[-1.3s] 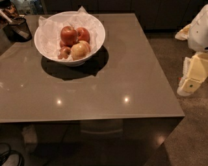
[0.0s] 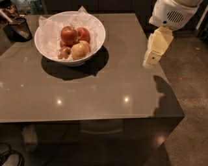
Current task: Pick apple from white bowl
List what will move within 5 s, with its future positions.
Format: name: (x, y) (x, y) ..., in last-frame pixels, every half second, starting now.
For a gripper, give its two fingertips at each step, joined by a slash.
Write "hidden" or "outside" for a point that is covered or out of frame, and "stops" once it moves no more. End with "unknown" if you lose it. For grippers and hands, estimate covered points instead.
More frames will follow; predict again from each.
robot gripper: (147, 66)/(151, 40) (132, 55)/(136, 29) (123, 49)/(127, 24) (116, 45)/(120, 21) (102, 39)/(107, 17) (90, 35)/(93, 14) (82, 32)/(85, 12) (75, 30)/(79, 11) (71, 30)/(75, 13) (69, 32)/(73, 16) (67, 34)/(71, 19)

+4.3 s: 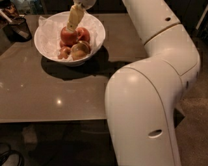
red apple: (69, 36) (69, 36) (69, 36) (69, 36) (69, 36) (69, 36) (69, 36) (69, 36) (69, 36) (67, 33) (64, 25)
robot gripper: (70, 31)/(73, 15) (67, 33)/(72, 18) (65, 36)/(70, 21) (64, 38)/(69, 23) (64, 39)/(69, 25) (64, 41)/(69, 26) (65, 41)/(70, 29) (65, 41)/(70, 30) (65, 41)/(70, 30) (63, 38)/(68, 27) (60, 30)/(66, 19)

